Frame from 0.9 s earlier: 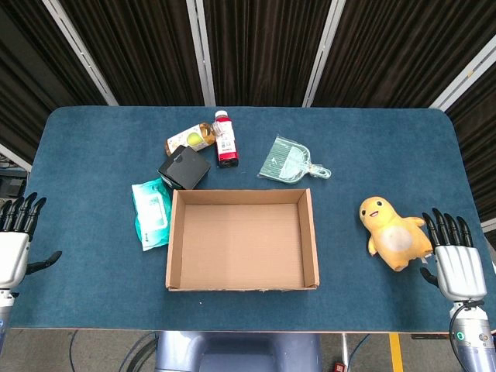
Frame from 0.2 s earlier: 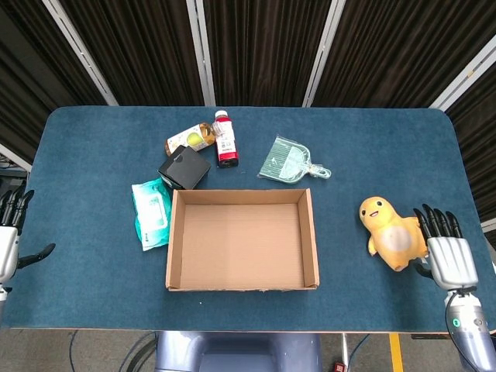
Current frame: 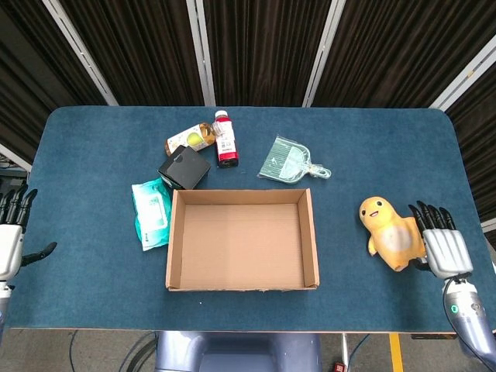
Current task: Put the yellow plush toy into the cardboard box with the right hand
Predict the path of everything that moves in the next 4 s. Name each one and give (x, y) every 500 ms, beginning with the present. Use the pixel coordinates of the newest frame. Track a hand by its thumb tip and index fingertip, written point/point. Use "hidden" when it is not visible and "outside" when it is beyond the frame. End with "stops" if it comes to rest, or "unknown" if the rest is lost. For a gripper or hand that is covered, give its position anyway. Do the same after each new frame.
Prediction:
yellow plush toy: (393, 233) (393, 233) (390, 235) (387, 228) (387, 214) (355, 202) (260, 238) (230, 233) (234, 223)
right robot hand: (412, 261)/(409, 205) (413, 254)/(407, 201) (409, 257)/(400, 205) (406, 247)/(398, 209) (409, 233)/(400, 200) (384, 223)/(372, 186) (288, 250)/(273, 222) (270, 244)/(253, 211) (323, 223)/(307, 186)

